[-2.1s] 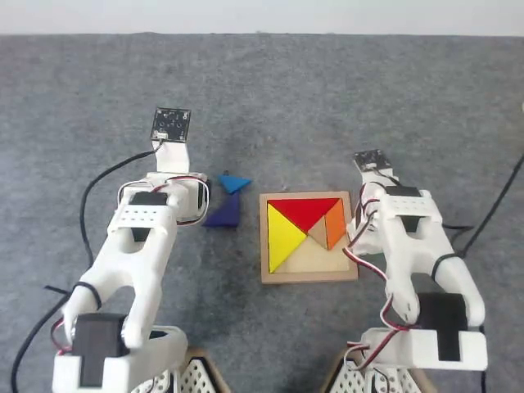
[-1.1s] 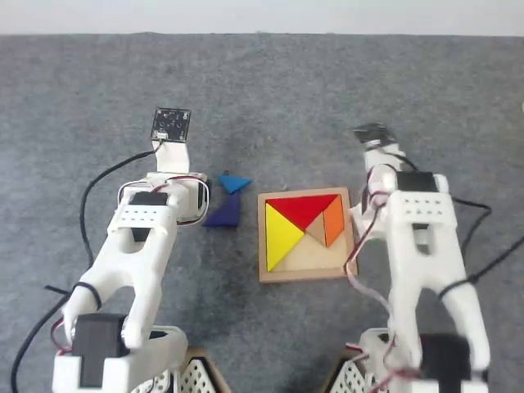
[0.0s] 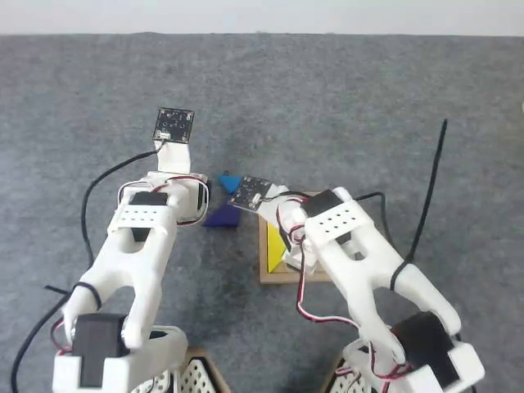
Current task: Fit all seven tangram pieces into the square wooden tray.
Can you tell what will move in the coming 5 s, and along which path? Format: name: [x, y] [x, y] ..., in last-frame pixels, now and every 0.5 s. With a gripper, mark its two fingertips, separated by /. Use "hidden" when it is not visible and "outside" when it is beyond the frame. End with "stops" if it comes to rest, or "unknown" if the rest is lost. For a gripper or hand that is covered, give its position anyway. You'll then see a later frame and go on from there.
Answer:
right gripper: [311, 240]/[300, 268] [316, 239]/[305, 267] [319, 240]/[303, 265] [322, 240]/[302, 263] [323, 239]/[300, 259] [312, 244]/[294, 262] [303, 254]/[291, 267] [308, 251]/[299, 260] [308, 256]/[300, 263] stops

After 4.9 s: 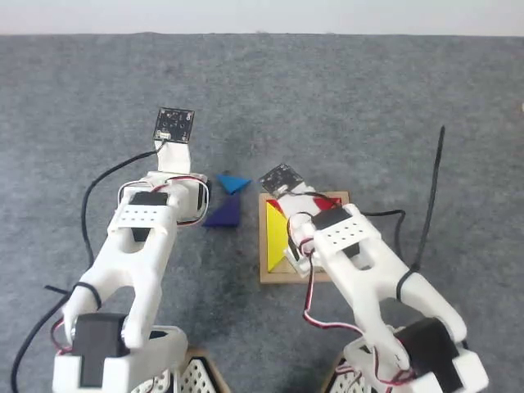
left gripper: [181, 213]/[189, 214] [181, 213]/[189, 214] [181, 213]/[190, 214] [182, 213]/[190, 214] [182, 213]/[190, 214] [180, 208]/[191, 210] [179, 182]/[201, 191] [214, 156]/[234, 174] [215, 160]/[223, 183] [228, 170]/[232, 195] [234, 168]/[240, 192]
right gripper: [307, 258]/[300, 265] [295, 260]/[287, 267] [314, 252]/[306, 258] [328, 251]/[320, 256] [317, 255]/[310, 262] [347, 252]/[338, 257] [398, 273]/[389, 275] [401, 281]/[392, 283] stops

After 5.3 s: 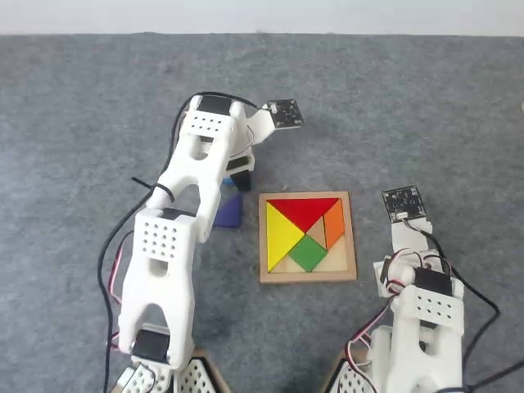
small light blue triangle: [233, 178] [241, 165] [252, 148] [234, 144] [227, 143] hidden hidden hidden [205, 161] [201, 162] [197, 163]
left gripper: [237, 167]/[245, 190] [238, 158]/[245, 177] [240, 147]/[246, 160] [232, 138]/[243, 147] [221, 135]/[237, 142] [219, 147]/[237, 156] [213, 151]/[231, 160] [207, 155]/[225, 164] [201, 160]/[219, 168] [198, 158]/[216, 168] [195, 157]/[213, 169]

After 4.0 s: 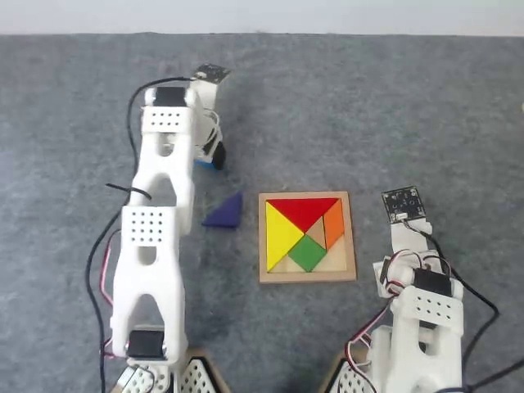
small light blue triangle: [205, 161] [201, 162] [197, 163] [194, 164] [194, 165] [199, 173] [232, 212] hidden hidden [294, 244] [297, 242]
left gripper: [201, 160]/[219, 168] [198, 158]/[216, 168] [195, 157]/[213, 169] [192, 157]/[210, 170] [191, 158]/[208, 172] [196, 166]/[210, 178] [240, 216]/[251, 230] [276, 262]/[279, 278] [282, 252]/[291, 267] [285, 242]/[302, 245] [273, 202]/[339, 189]

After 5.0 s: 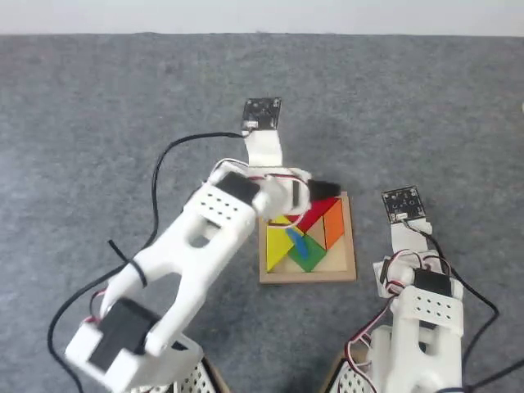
small light blue triangle: [297, 242] [298, 243] [298, 243] [299, 244] [300, 244] [303, 243] [306, 246] [305, 250] stops
left gripper: [273, 202]/[339, 189] [275, 215]/[321, 209] [277, 227]/[303, 230] [279, 239]/[285, 250] [288, 239]/[293, 248] [300, 231]/[304, 240] [307, 229]/[312, 238] [309, 233]/[314, 242] [310, 239]/[315, 247] [311, 242]/[316, 250] [312, 245]/[317, 253]

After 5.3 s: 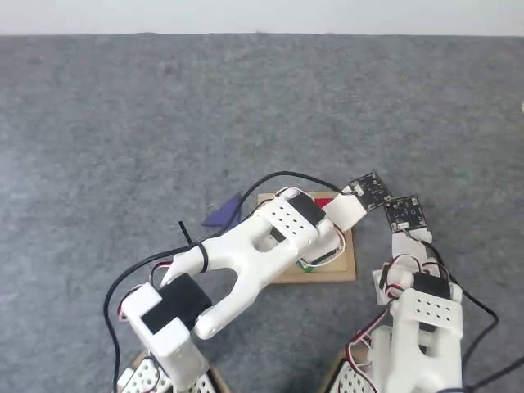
left gripper: [314, 247]/[319, 255] [311, 245]/[317, 253] [308, 242]/[314, 250] [299, 242]/[305, 249] [286, 242]/[292, 249] [276, 248]/[282, 255] [266, 255]/[273, 263] [266, 264]/[272, 272] [281, 273]/[286, 282] [288, 272]/[293, 280] [291, 269]/[296, 277]
right gripper: [401, 287]/[392, 290] [419, 285]/[410, 286] [437, 283]/[428, 282] [441, 288]/[432, 286] [437, 297]/[428, 295] stops

